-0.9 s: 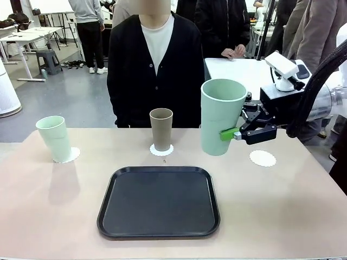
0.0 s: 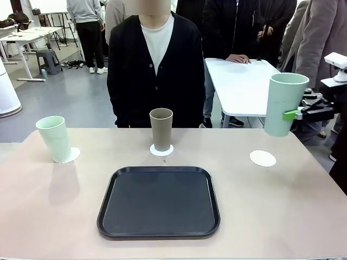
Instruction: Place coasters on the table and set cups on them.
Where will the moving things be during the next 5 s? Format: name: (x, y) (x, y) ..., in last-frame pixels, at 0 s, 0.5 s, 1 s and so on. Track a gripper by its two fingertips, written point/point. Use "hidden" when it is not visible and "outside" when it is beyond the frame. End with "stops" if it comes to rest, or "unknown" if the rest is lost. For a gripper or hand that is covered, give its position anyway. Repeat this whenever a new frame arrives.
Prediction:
light green plastic cup: (285, 104) (295, 111) (293, 110) (286, 116) (279, 123) (275, 129) (272, 136) (270, 139) stops
robot's right gripper: (275, 105)/(282, 115) (286, 112)/(295, 123) (285, 111)/(293, 122) (273, 114)/(278, 123) (273, 124)/(281, 133) (268, 132)/(276, 142) (265, 137)/(273, 146) (263, 139)/(270, 149) (262, 139)/(269, 150) (264, 141)/(273, 153) (275, 142)/(283, 154)

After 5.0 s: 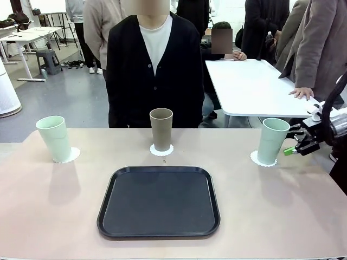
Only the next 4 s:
robot's right gripper: (275, 142)/(283, 154) (291, 141)/(294, 152) (319, 129)/(316, 140) (319, 115)/(301, 113) (321, 119)/(304, 119) (321, 119)/(303, 119) (324, 136)/(321, 123) (341, 135)/outside outside

